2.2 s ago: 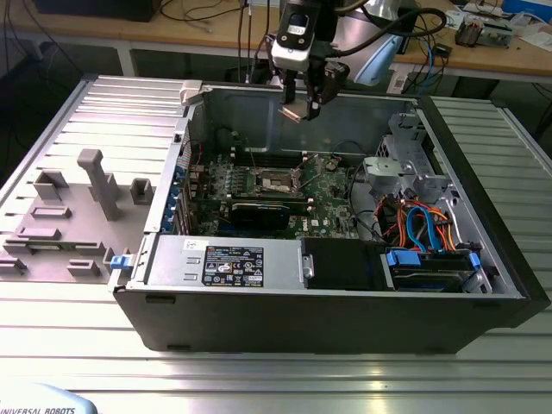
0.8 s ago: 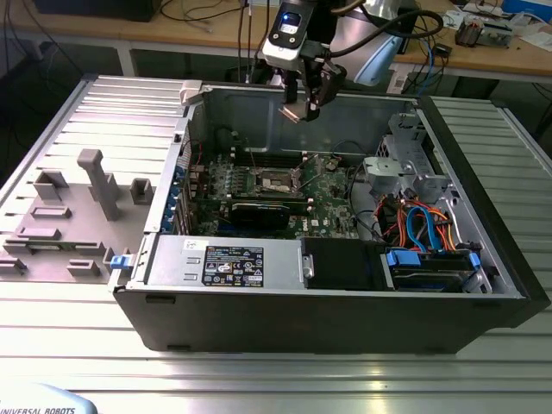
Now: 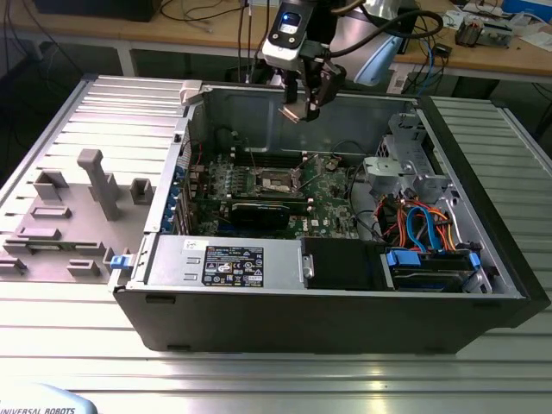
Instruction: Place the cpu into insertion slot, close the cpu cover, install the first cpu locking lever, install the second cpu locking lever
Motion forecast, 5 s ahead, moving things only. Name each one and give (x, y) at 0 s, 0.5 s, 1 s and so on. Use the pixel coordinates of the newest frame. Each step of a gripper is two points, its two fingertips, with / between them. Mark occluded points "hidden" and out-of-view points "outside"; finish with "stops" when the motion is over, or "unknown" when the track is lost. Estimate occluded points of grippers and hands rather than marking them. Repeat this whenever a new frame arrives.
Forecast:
gripper: (308, 120)/(291, 106) (308, 120)/(292, 106) (308, 121)/(294, 106) (307, 122)/(296, 106) (306, 123)/(295, 107) (305, 124)/(294, 108) (304, 125)/(295, 109) (303, 127)/(296, 111) (302, 129)/(296, 112) stops

